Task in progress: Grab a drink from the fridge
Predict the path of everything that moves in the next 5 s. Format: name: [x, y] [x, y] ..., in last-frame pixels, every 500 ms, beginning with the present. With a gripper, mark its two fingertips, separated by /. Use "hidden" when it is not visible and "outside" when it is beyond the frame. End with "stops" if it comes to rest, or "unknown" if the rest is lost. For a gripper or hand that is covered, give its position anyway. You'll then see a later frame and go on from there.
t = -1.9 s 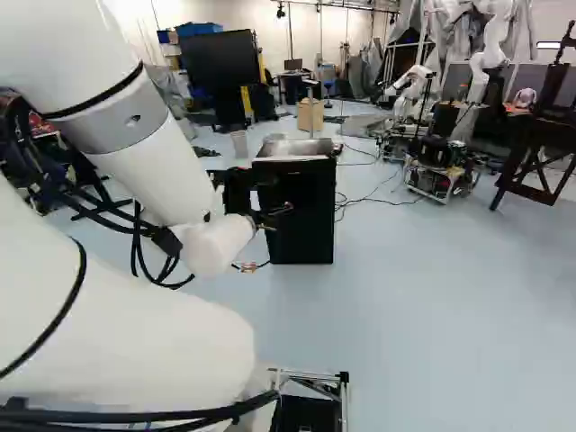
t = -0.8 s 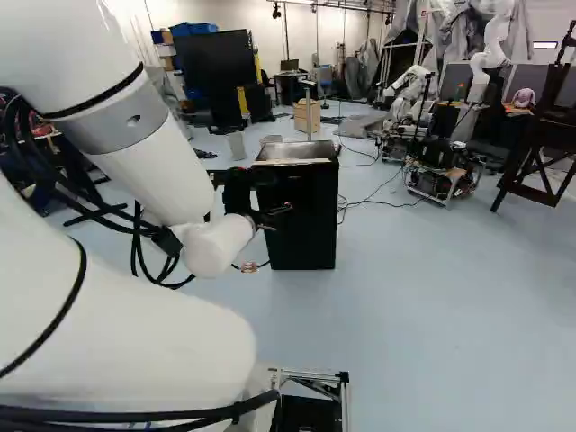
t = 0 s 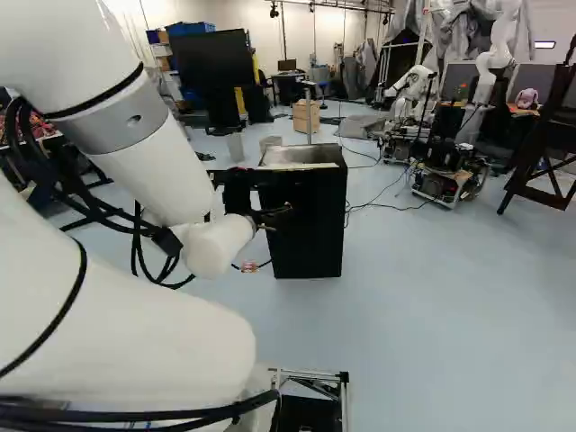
black mini fridge door: [305, 223] [309, 229] [313, 233] [316, 239] [320, 241] [324, 244] [330, 246] stops
gripper with orange fingertips: [246, 200]/[291, 205] [246, 200]/[291, 205] [246, 200]/[291, 205] [246, 200]/[291, 205] [246, 200]/[291, 205] [246, 200]/[291, 205] [246, 200]/[291, 205] [244, 198]/[289, 204] [241, 195]/[285, 203] [239, 195]/[282, 206] [240, 200]/[280, 212]

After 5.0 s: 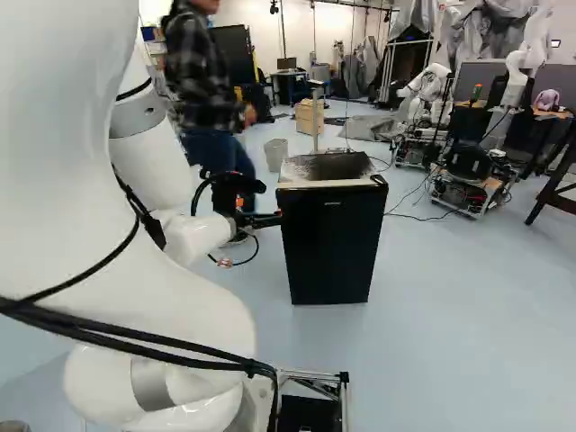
gripper with orange fingertips: [240, 200]/[280, 212] [242, 196]/[278, 210] [243, 195]/[276, 209] [247, 194]/[275, 210] [252, 193]/[276, 209] [257, 188]/[278, 206] [262, 186]/[281, 205] [268, 187]/[285, 207] [272, 189]/[289, 208] stops

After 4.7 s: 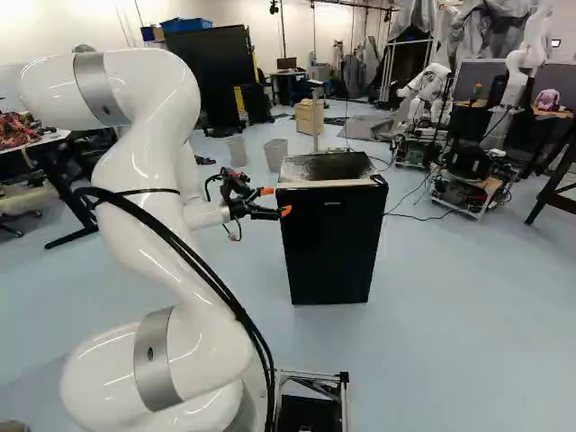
gripper with orange fingertips: [275, 190]/[292, 207] [276, 190]/[293, 208] [278, 191]/[294, 208] [278, 191]/[294, 209] [278, 193]/[295, 211] [279, 195]/[295, 213] [281, 196]/[297, 215] [283, 197]/[299, 218] [286, 198]/[301, 221] [289, 201]/[303, 224] [290, 206]/[305, 231]

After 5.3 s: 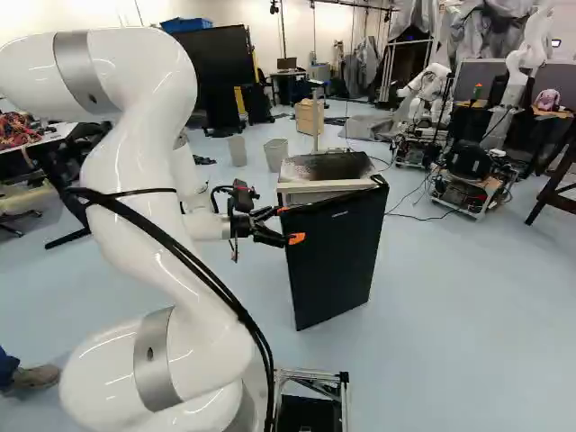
black mini fridge door: [332, 257] [335, 260] [338, 264] [342, 268] [347, 272] [351, 274] [356, 277] [362, 279] [367, 282] stops
gripper with orange fingertips: [292, 209]/[305, 235] [296, 217]/[308, 244] [301, 224]/[312, 253] [308, 233]/[317, 265] [316, 243]/[322, 278] [328, 251]/[328, 290] [343, 258]/[333, 300] [354, 265]/[338, 307] [365, 272]/[343, 315] [357, 272]/[337, 315] [349, 265]/[332, 307]

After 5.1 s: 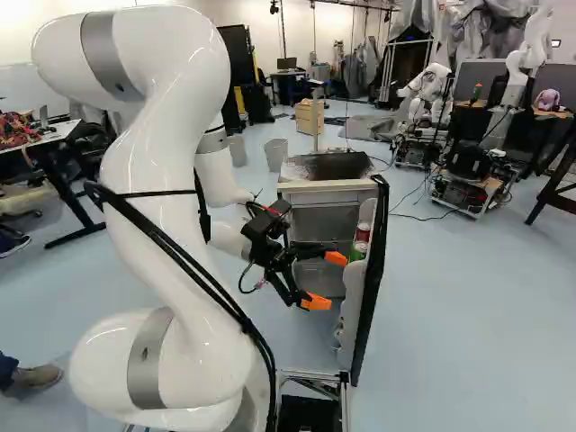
black mini fridge door: [367, 282] [367, 282] [368, 282] [374, 284] [385, 285] [395, 286] [405, 285] [409, 284] stops
gripper with orange fingertips: [347, 263]/[331, 305] [356, 250]/[337, 291] [370, 244]/[347, 283] [383, 239]/[357, 275] [396, 235]/[368, 271] [409, 232]/[380, 265] [420, 229]/[388, 262] [422, 226]/[395, 260] [416, 217]/[402, 253] [404, 206]/[406, 241] [386, 197]/[398, 231]

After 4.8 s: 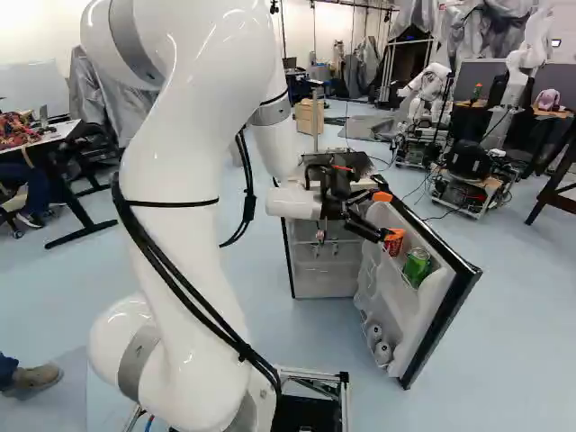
gripper with orange fingertips: [392, 198]/[401, 234] [373, 196]/[391, 224] [353, 193]/[382, 214] [333, 193]/[369, 207] [315, 200]/[351, 209] [306, 209]/[345, 215] [310, 214]/[350, 222] [319, 218]/[358, 229] [328, 223]/[366, 236] [339, 225]/[376, 243] [350, 228]/[385, 249]

